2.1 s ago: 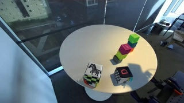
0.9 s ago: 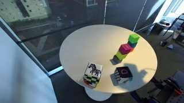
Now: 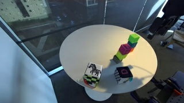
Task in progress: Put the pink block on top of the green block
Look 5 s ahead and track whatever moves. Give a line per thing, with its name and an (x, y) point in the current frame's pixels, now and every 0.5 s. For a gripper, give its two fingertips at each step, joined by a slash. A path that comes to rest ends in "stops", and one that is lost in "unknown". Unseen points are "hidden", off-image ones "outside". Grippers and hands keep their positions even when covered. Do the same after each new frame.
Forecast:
gripper: (161, 35)/(150, 39) (151, 35)/(140, 39) (145, 36)/(134, 40) (145, 36)/(134, 40) (141, 38)/(131, 42) (136, 40)/(125, 44) (132, 41)/(122, 45) (132, 43)/(122, 47) (132, 43)/(122, 48) (133, 44)/(123, 48) (133, 45)/(123, 49)

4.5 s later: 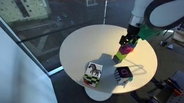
pink block: (125, 49) (125, 49) (126, 49) (126, 47) (128, 44) (131, 39) (134, 35) (137, 32) stops
gripper: (133, 44)/(123, 48) (133, 45)/(123, 49) (131, 47)/(125, 50) (131, 45)/(125, 48) (133, 43)/(127, 45) (136, 38)/(130, 40) (138, 32)/(133, 35) (141, 29)/(135, 32) stops

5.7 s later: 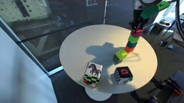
gripper: (141, 30)/(135, 33) (142, 29)/(135, 33) (144, 28)/(133, 33) (142, 27)/(132, 32) (142, 24)/(132, 29) (147, 24)/(137, 29) (159, 24)/(149, 30) (171, 21)/(161, 27) (179, 18)/(169, 24) (180, 17)/(171, 22) (180, 17)/(170, 22)

